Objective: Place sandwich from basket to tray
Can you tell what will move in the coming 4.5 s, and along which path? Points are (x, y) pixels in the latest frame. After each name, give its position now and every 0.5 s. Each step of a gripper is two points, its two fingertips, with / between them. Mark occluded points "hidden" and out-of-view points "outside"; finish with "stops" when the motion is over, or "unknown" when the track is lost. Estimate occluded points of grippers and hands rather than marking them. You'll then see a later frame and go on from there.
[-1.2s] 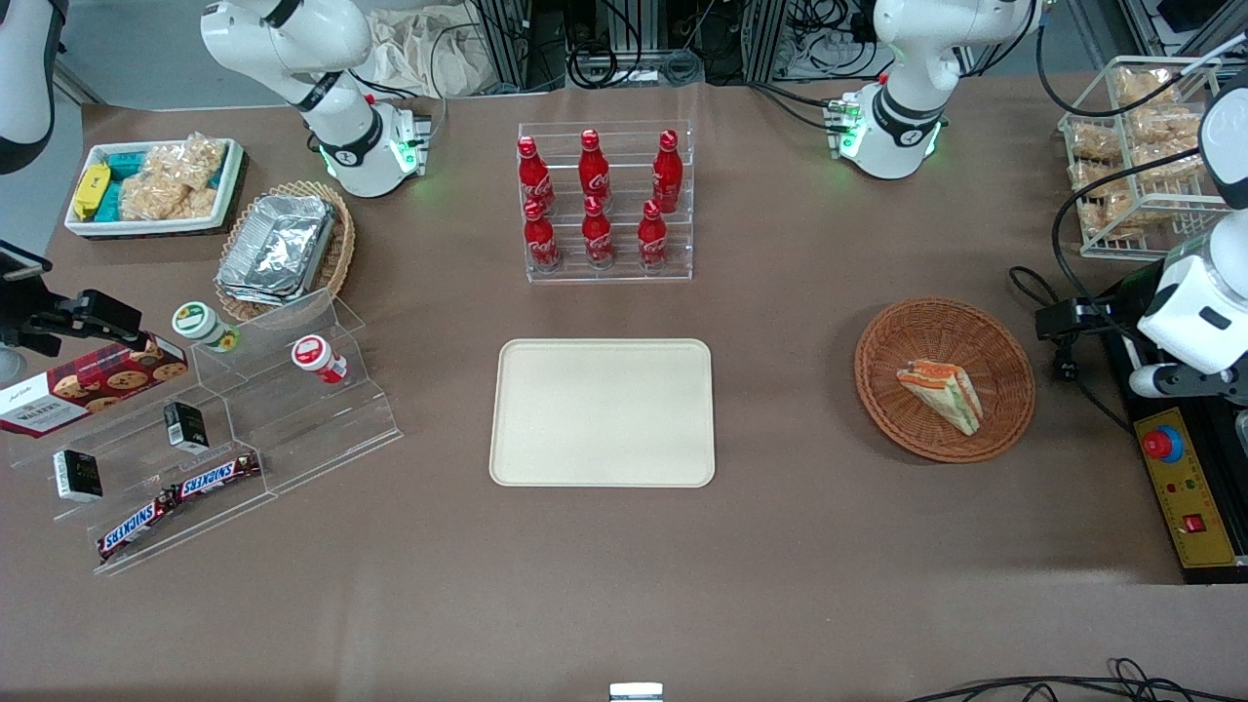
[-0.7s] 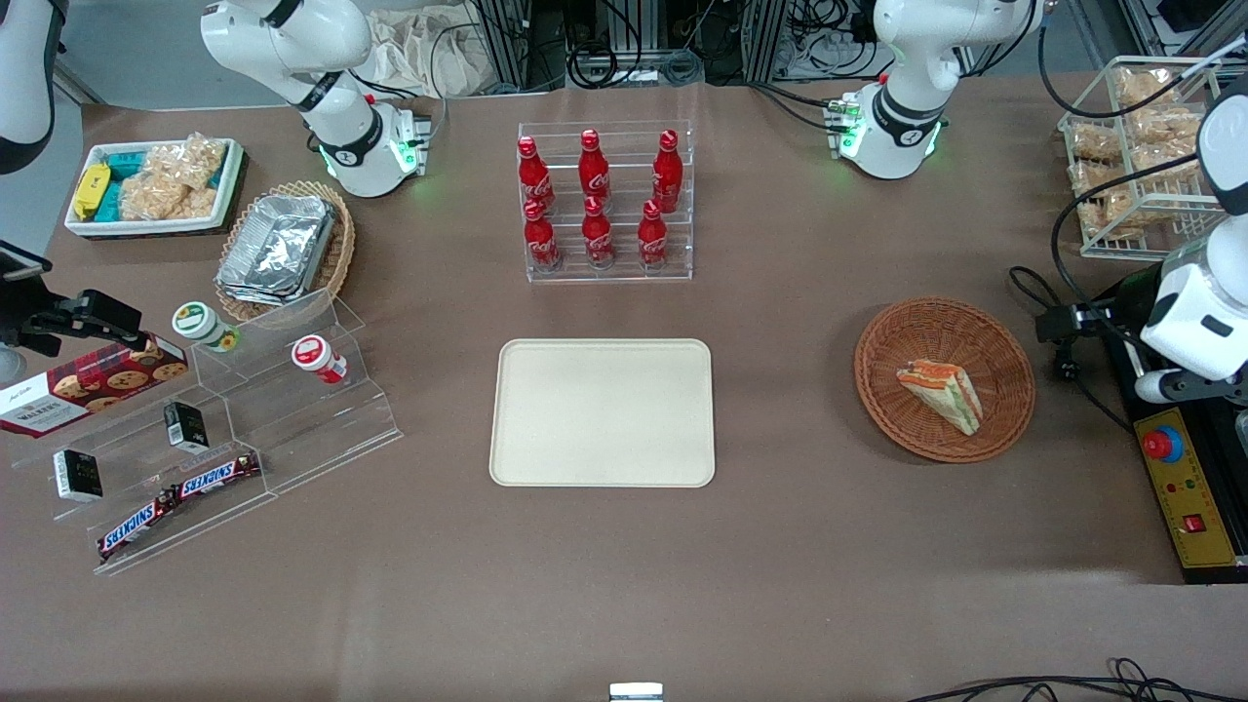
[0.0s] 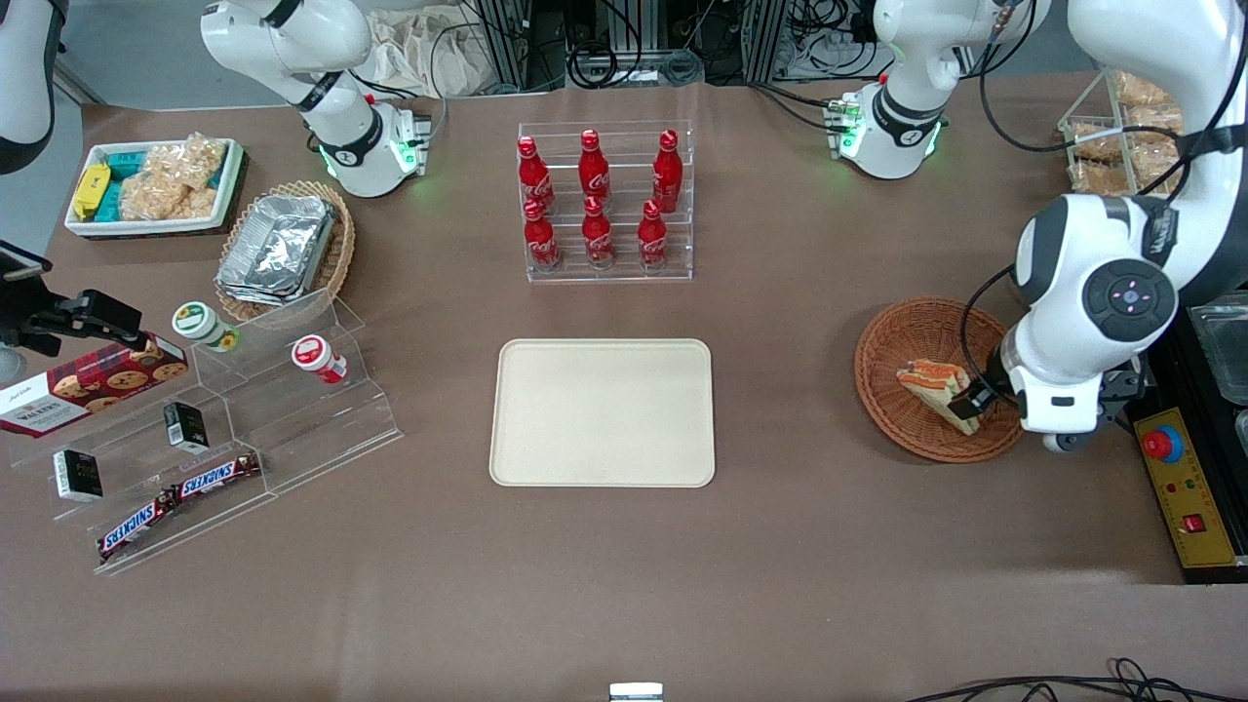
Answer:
wrapped triangular sandwich: (944, 394) (944, 394) (943, 394) (945, 391) (961, 386) (938, 371) hidden hidden hidden (655, 429)
gripper: (970, 411)/(1014, 370) (950, 415)/(986, 375) (949, 410)/(981, 370) (949, 404)/(966, 382) (986, 394)/(996, 384) (898, 361)/(909, 360) (664, 403)/(673, 403) (647, 424)/(667, 425) (663, 395)/(725, 394) (783, 341)/(853, 335)

